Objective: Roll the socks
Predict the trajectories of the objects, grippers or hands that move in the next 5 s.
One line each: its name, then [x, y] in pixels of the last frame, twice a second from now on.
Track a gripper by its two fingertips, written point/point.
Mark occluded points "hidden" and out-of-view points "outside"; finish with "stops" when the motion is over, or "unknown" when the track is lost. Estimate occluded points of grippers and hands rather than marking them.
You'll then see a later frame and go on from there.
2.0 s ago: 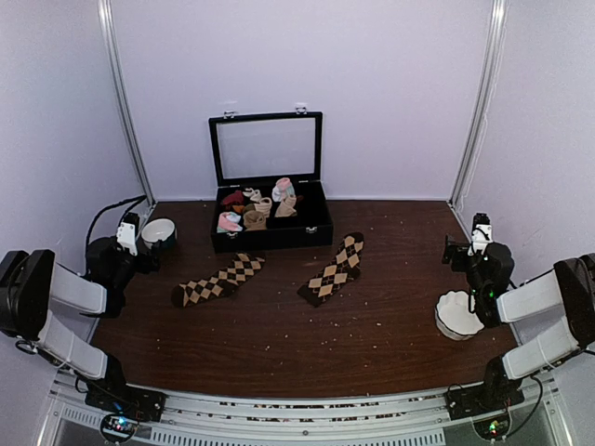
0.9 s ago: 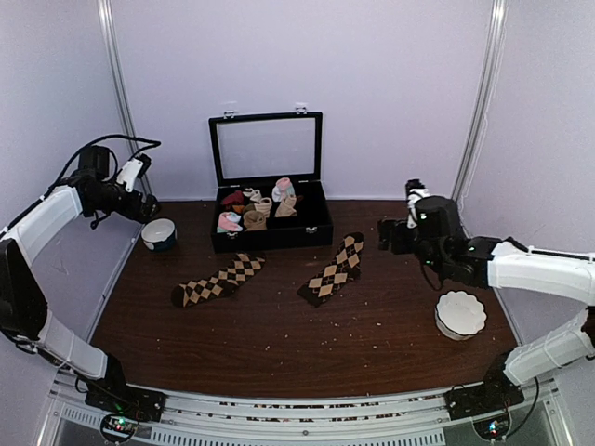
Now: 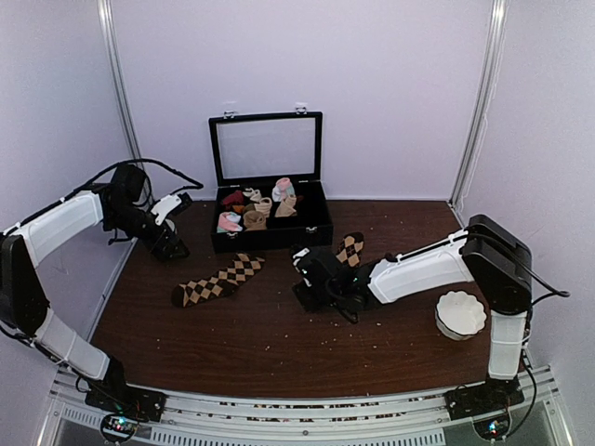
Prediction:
brown argyle sock: [335, 272] [335, 272] [335, 272] [321, 291] [322, 292] [323, 293] [323, 294] [323, 294] [321, 296] [318, 298] [316, 303]
left gripper: [165, 260]/[189, 254] [168, 267]/[195, 261] [173, 272]/[203, 268] [195, 295]/[228, 296] [239, 319]/[269, 328] [257, 323]/[287, 334] [263, 325]/[294, 335] [269, 328]/[301, 336] [281, 328]/[306, 336] [294, 332]/[305, 336] [301, 346]/[306, 346]
right gripper: [308, 310]/[294, 287] [313, 321]/[300, 295] [312, 319]/[299, 293] [319, 334]/[304, 316] [311, 327]/[299, 318] [314, 333]/[303, 323] [316, 334]/[306, 325] [318, 335]/[309, 327] [321, 336]/[315, 328] [338, 348]/[323, 336] [345, 386]/[313, 364]

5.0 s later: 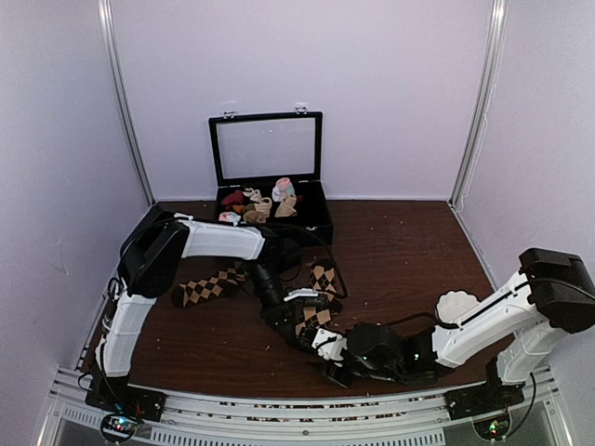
left gripper: [301, 346]/[306, 346] [294, 338]/[299, 337] [292, 338]/[297, 338] [290, 336]/[296, 335] [288, 332]/[295, 332] [289, 328]/[297, 329] [289, 323]/[299, 327] [290, 325]/[300, 329] [293, 329]/[302, 333] [300, 331]/[308, 334] [310, 333]/[316, 334]
right gripper: [345, 387]/[313, 364] [333, 383]/[314, 370] [328, 382]/[313, 370] [328, 380]/[313, 368] [329, 373]/[315, 362] [330, 362]/[318, 352] [332, 351]/[321, 341] [333, 346]/[323, 337] [333, 347]/[323, 338] [339, 349]/[325, 339] [349, 355]/[329, 341]

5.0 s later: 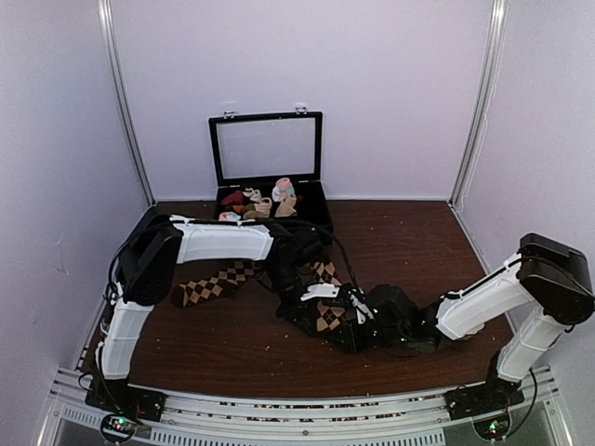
left gripper: [311, 333]/[317, 334] [299, 334]/[305, 334] [297, 333]/[304, 332] [296, 329]/[303, 328] [296, 327]/[302, 326] [287, 326]/[297, 327] [275, 323]/[288, 327] [275, 328]/[293, 334] [275, 332]/[298, 341] [283, 334]/[307, 339] [296, 330]/[321, 337]
right gripper: [349, 352]/[329, 339] [363, 396]/[335, 376] [348, 382]/[326, 366] [337, 371]/[320, 357] [334, 366]/[320, 352] [338, 358]/[325, 342] [334, 352]/[321, 337] [333, 349]/[321, 336] [331, 347]/[322, 335] [337, 347]/[328, 336] [342, 345]/[331, 337]

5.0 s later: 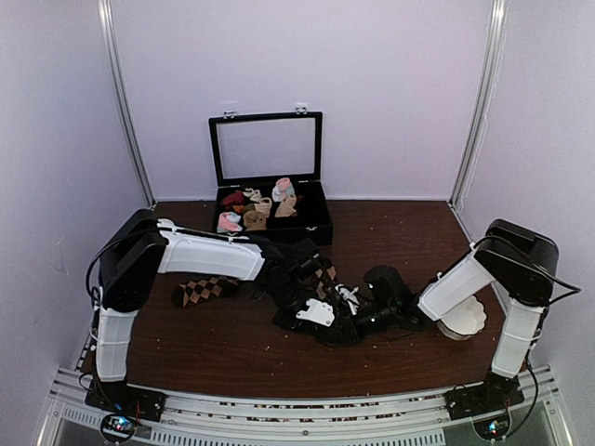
brown argyle sock: [324, 300] [317, 302] [307, 306] [304, 304] [304, 304] [304, 304] [304, 304] [304, 304] [303, 303] stops
left gripper: [296, 330]/[321, 337] [298, 335]/[305, 336] [294, 344]/[301, 344] [293, 340]/[300, 339] [293, 339]/[300, 338] [292, 337]/[300, 336] [289, 332]/[297, 332] [272, 322]/[287, 325] [255, 326]/[283, 330] [263, 333]/[292, 338] [277, 330]/[299, 334]
right gripper: [342, 345]/[331, 337] [354, 351]/[332, 338] [387, 325]/[376, 296] [385, 365]/[359, 339] [344, 379]/[325, 365] [333, 374]/[319, 362] [334, 370]/[320, 359] [333, 364]/[315, 352] [326, 348]/[307, 336] [315, 338]/[307, 331] [319, 334]/[310, 327]

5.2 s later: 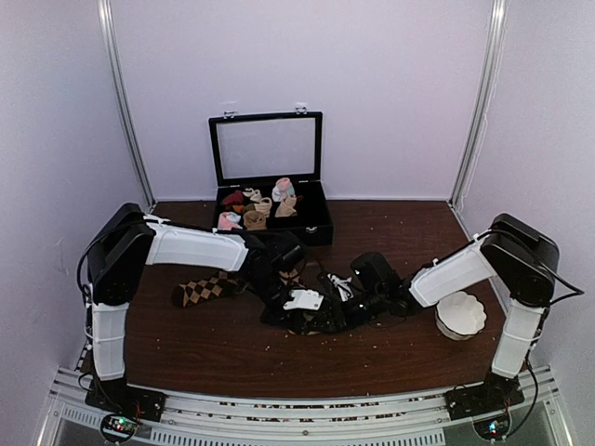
brown argyle sock: [299, 300] [297, 298] [294, 299] [291, 300] [289, 302] [288, 304] [288, 307] [290, 308] [284, 304] stops
left gripper: [284, 328]/[302, 333] [288, 325]/[297, 325] [283, 327]/[291, 326] [276, 329]/[284, 327] [276, 335]/[284, 334] [269, 335]/[280, 336] [258, 340]/[276, 346] [270, 339]/[286, 344] [274, 332]/[284, 334] stops
right gripper: [321, 333]/[311, 325] [365, 352]/[343, 338] [346, 367]/[325, 355] [325, 370]/[308, 362] [327, 362]/[313, 355] [326, 356]/[307, 350] [325, 352]/[301, 347] [324, 351]/[301, 346] [342, 363]/[316, 352] [344, 377]/[318, 362] [334, 376]/[310, 362]

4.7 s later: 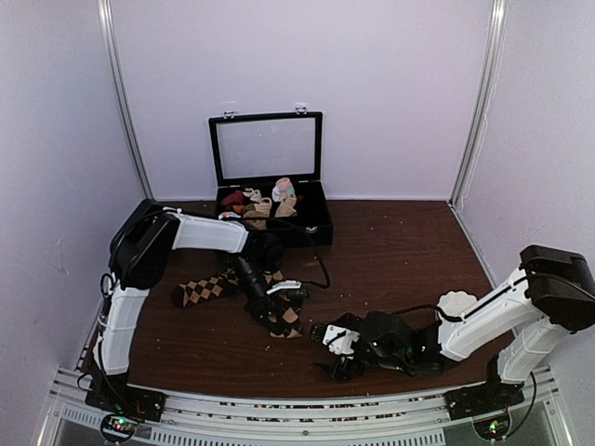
brown argyle sock: [282, 303] [281, 304] [280, 305] [279, 306] [282, 312] [285, 314] [288, 311] stops
left gripper: [274, 333]/[282, 331] [272, 334]/[280, 332] [271, 336]/[278, 334] [269, 337]/[276, 335] [242, 312]/[259, 307] [224, 311]/[250, 310] [231, 338]/[259, 346] [247, 336]/[274, 343] [263, 334]/[289, 339] [270, 336]/[287, 338] [276, 338]/[284, 337]
right gripper: [341, 380]/[315, 365] [331, 374]/[308, 361] [320, 367]/[300, 356] [310, 361]/[293, 351] [316, 363]/[292, 352] [316, 356]/[293, 346] [307, 343]/[296, 337] [307, 344]/[297, 338] [308, 346]/[297, 339] [331, 355]/[313, 343] [356, 364]/[329, 346]

